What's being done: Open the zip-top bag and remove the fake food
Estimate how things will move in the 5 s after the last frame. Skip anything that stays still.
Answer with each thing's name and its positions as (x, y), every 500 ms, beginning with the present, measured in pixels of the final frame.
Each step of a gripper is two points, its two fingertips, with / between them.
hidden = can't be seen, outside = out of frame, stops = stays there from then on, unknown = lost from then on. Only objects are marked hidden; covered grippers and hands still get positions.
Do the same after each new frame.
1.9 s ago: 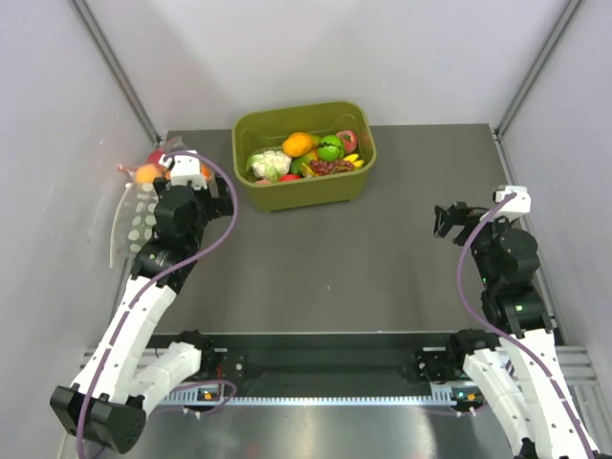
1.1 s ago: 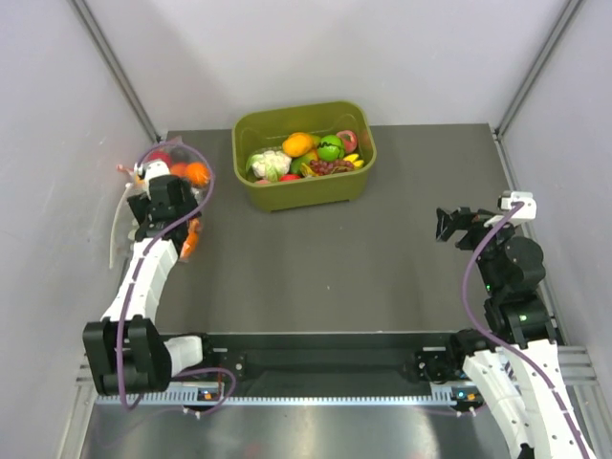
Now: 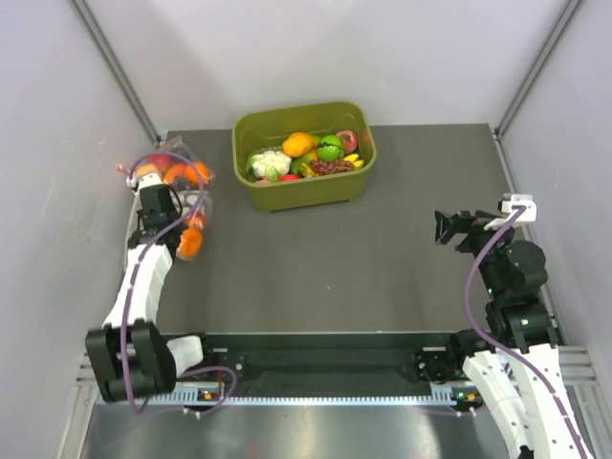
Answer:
polka-dot zip-top bag: (167, 223) (210, 227) (244, 244) (292, 263) (343, 286) (335, 285) (326, 281) (324, 277) (313, 273) stops
green netted melon: hidden hidden hidden hidden (344, 279) (335, 277) (326, 271) (322, 268) (317, 263) stops
fake orange: (187, 242) (215, 248) (245, 266) (291, 286) (323, 308) (312, 307) (297, 297) (293, 283) hidden hidden (284, 252)
red fake apple: (194, 220) (230, 228) (262, 250) (312, 281) (352, 316) (345, 315) (326, 314) (305, 306) (291, 292) (286, 285) (286, 282)
robot's left gripper: (169, 226)/(169, 226) (193, 227)/(193, 227) (230, 242)/(230, 242) (300, 262)/(300, 262) (337, 287)/(337, 287) (324, 286)/(324, 286) (305, 277)/(305, 277) (302, 261)/(302, 261) (287, 235)/(304, 245) (304, 253)/(325, 271) (306, 285)/(329, 299)
robot's right gripper: (437, 210)/(475, 210) (431, 210)/(468, 211) (415, 216)/(450, 214) (384, 226)/(416, 217) (350, 252)/(371, 236) (345, 265)/(360, 252) (341, 284)/(350, 267) (328, 304)/(334, 289) (314, 297)/(326, 280) (346, 261)/(369, 246) (362, 262)/(387, 250)

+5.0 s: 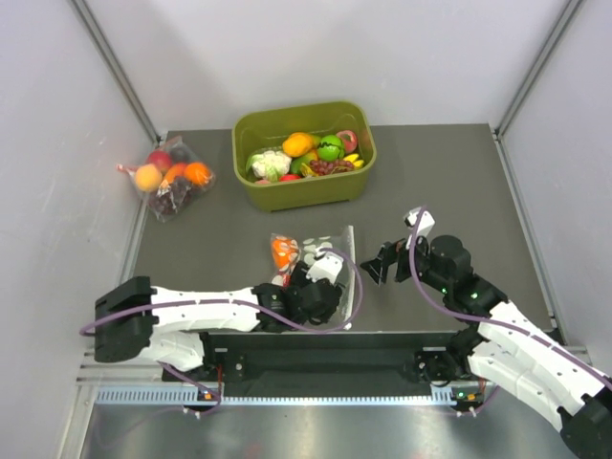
polka-dot zip-top bag: (311, 273) (311, 273) (313, 273) (313, 273) (303, 267) (298, 255) (297, 252) (300, 252) (302, 259) (310, 276) (309, 278)
green netted melon: (315, 263) (315, 263) (315, 263) (315, 263) (308, 256) (304, 247) (304, 244) (307, 243) (313, 249) (325, 272) (325, 275)
fake orange: (284, 252) (283, 252) (284, 251) (284, 251) (278, 246) (277, 240) (278, 238) (280, 239) hidden (310, 292) (309, 294)
red fake apple: (286, 282) (284, 281) hidden hidden (273, 273) (273, 276) (274, 277) (275, 277) hidden (296, 298) (296, 301)
robot's left gripper: (305, 286)/(329, 300) (310, 291)/(310, 291) (306, 274)/(306, 274) (308, 281)/(308, 281) (307, 276)/(324, 295) (314, 278)/(331, 305) (320, 280)/(324, 286) (317, 278)/(317, 278) (319, 251)/(319, 251) (323, 259)/(323, 259) (324, 262)/(324, 262)
robot's right gripper: (362, 263)/(387, 251) (357, 277)/(379, 264) (339, 297)/(359, 286) (338, 299)/(350, 293) (334, 284)/(334, 284) (326, 261)/(326, 261) (325, 261)/(325, 261) (329, 255)/(344, 247) (345, 264)/(356, 239) (325, 268)/(331, 246) (321, 264)/(323, 257)

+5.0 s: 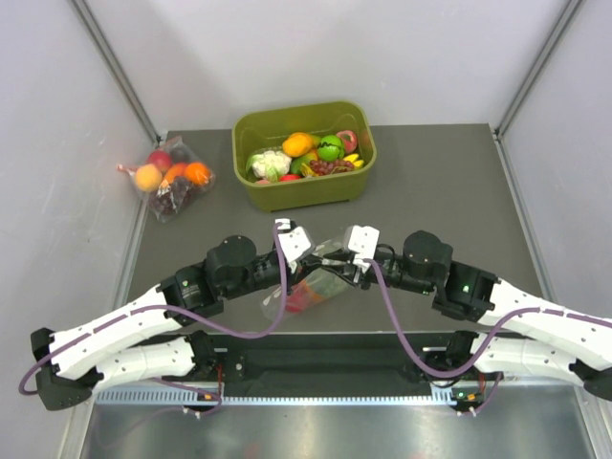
polka-dot zip-top bag: (309, 278) (313, 281) (314, 294) (309, 277) (311, 267) (293, 259) (282, 255) (287, 258) (294, 262) (298, 264) (299, 266)
green netted melon: (325, 274) (328, 280) (330, 291) (317, 282) (310, 275) (295, 268) (285, 263) (291, 265) (301, 269) (305, 272) (307, 274)
fake orange: (309, 294) (312, 298) (315, 313) (300, 296) (298, 285) hidden hidden hidden (282, 272) stops
red fake apple: (295, 300) (297, 305) (295, 316) (280, 286) (284, 267) (276, 262) hidden hidden hidden (269, 245) (271, 245)
robot's left gripper: (324, 262)/(324, 262) (324, 260)/(324, 260) (315, 256)/(315, 256) (298, 236)/(298, 236) (285, 221)/(285, 221) (273, 208)/(273, 208) (267, 199)/(267, 199) (275, 205)/(275, 205) (294, 223)/(294, 223) (307, 231)/(307, 231) (311, 234)/(311, 234)
robot's right gripper: (321, 264)/(323, 257) (325, 259)/(326, 256) (324, 257)/(325, 254) (332, 259)/(333, 256) (337, 275)/(338, 273) (325, 291)/(326, 289) (314, 304)/(315, 302) (321, 309)/(323, 308) (332, 284)/(350, 266) (339, 262)/(356, 249) (326, 274)/(339, 262)

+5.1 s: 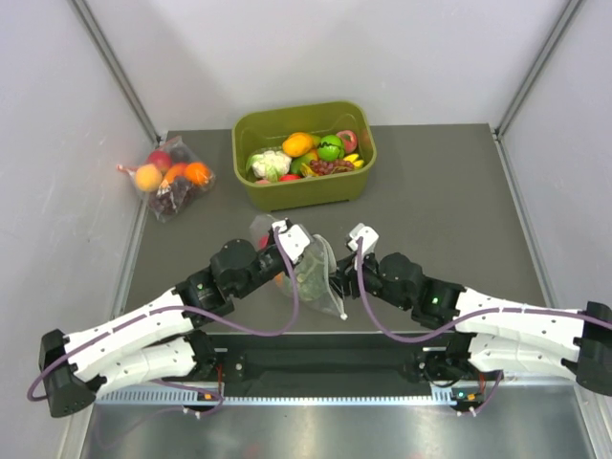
polka-dot zip-top bag: (299, 266) (302, 266) (304, 258) (305, 257) (309, 256) (313, 257) (315, 261) stops
fake orange: (286, 273) (288, 270) (289, 253) (290, 253) hidden hidden hidden hidden hidden hidden hidden
red fake apple: (272, 245) (278, 240) (282, 236) (283, 236) hidden hidden (293, 234) (295, 234) stops
robot's left gripper: (315, 237)/(315, 237) (312, 223)/(332, 246) (316, 237)/(341, 258) (308, 244)/(331, 259) (308, 251)/(308, 251) (299, 251)/(299, 251) (312, 253)/(312, 253) stops
robot's right gripper: (324, 274)/(335, 263) (328, 267)/(329, 267) (330, 256)/(331, 256) (331, 255)/(331, 255) (339, 255)/(339, 255) (344, 260)/(356, 255) (346, 265)/(361, 257) (320, 287)/(334, 272) (325, 271)/(338, 253) (324, 288)/(332, 269) (329, 280)/(329, 280)

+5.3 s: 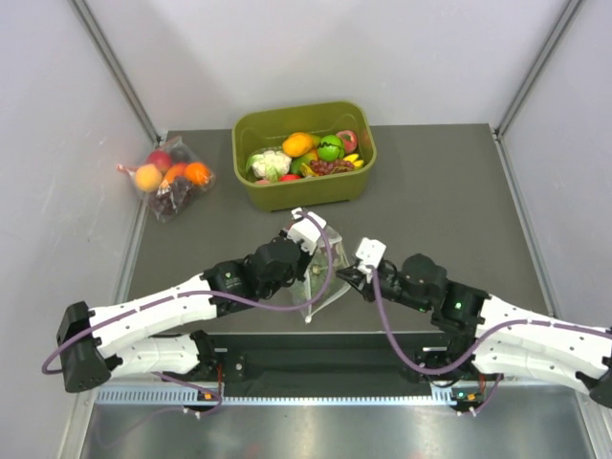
polka-dot zip-top bag: (315, 265) (314, 271) (312, 272) (309, 272) (309, 270) (314, 268) (313, 267) (312, 268) (309, 272) (311, 273) (314, 281)
green netted melon: (318, 270) (317, 277) (316, 278) (312, 282) (317, 283) (325, 281) (321, 280) (320, 281) (318, 285) (316, 287) (321, 292)
robot's left gripper: (309, 249)/(309, 249) (320, 262)/(320, 262) (320, 264)/(320, 264) (309, 268)/(309, 268) (319, 256)/(319, 256) (327, 249)/(327, 249) (326, 251)/(326, 251) (325, 258)/(325, 258) (324, 260)/(324, 260) (321, 256)/(321, 256) (318, 251)/(318, 251)
robot's right gripper: (336, 273)/(336, 272) (329, 294)/(335, 277) (321, 304)/(330, 267) (314, 298)/(323, 262) (311, 293)/(322, 258) (324, 299)/(338, 264) (319, 302)/(331, 267) (322, 284)/(334, 250) (320, 286)/(328, 262) (322, 284)/(322, 283) (333, 292)/(333, 292)

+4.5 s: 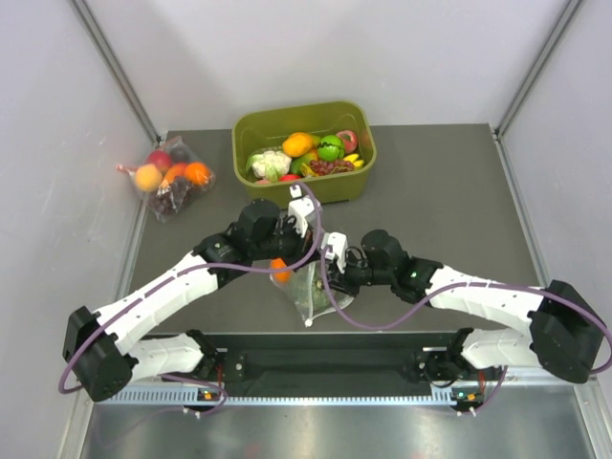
polka-dot zip-top bag: (311, 273) (315, 281) (321, 285) (323, 284) (323, 282) (322, 281) (319, 276) (316, 274) (315, 277) stops
green netted melon: (316, 287) (321, 293) (333, 292) (340, 280) (344, 271) (347, 262) (349, 233) (350, 169) (334, 139) (324, 147) (321, 150)
fake orange: (282, 270) (288, 283) (293, 291) (295, 295) (295, 295) (295, 290) (293, 287) (290, 288) (289, 291) stops
robot's left gripper: (321, 255)/(321, 255) (317, 252)/(317, 252) (313, 271)/(313, 271) (312, 274)/(312, 274) (311, 273)/(311, 273) (312, 267)/(312, 267) (305, 260)/(305, 260) (303, 261)/(303, 261) stops
robot's right gripper: (322, 285)/(322, 284) (333, 292)/(334, 291) (342, 287)/(343, 287) (353, 269)/(354, 268) (357, 265)/(357, 265) (363, 256)/(363, 255) (361, 232)/(361, 232) (370, 156)/(371, 156) (341, 121)/(342, 120) (334, 130)/(358, 122) (332, 181)/(361, 162)

